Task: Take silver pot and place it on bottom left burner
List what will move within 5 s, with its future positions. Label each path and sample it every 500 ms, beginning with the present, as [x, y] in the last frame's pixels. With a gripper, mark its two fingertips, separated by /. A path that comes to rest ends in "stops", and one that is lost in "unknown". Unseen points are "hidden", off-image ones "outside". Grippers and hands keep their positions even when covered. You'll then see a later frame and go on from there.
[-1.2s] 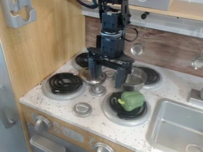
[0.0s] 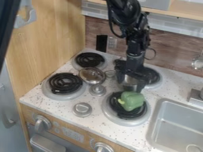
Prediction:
silver pot: [131, 81] [129, 80] [129, 79] [128, 79] [126, 78] [119, 75] [87, 74] [69, 77] [67, 77] [60, 81] [58, 83]
black robot gripper: [120, 83]/[138, 92] [129, 80]/[146, 88] [133, 82]/[145, 89] [136, 85]/[142, 90] [136, 83]/[140, 87] [129, 77]/[134, 80] [96, 73]/[100, 77] [76, 76]/[80, 79] [74, 76]/[78, 80] [70, 79]/[74, 82] [68, 82]/[72, 86]

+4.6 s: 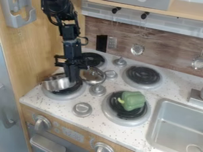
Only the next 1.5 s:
silver pot: [59, 82] [57, 83] [62, 80] [66, 76]
black robot gripper: [69, 79]/[73, 83] [68, 82]/[72, 86] [71, 80]/[75, 84] [73, 78]/[78, 82]

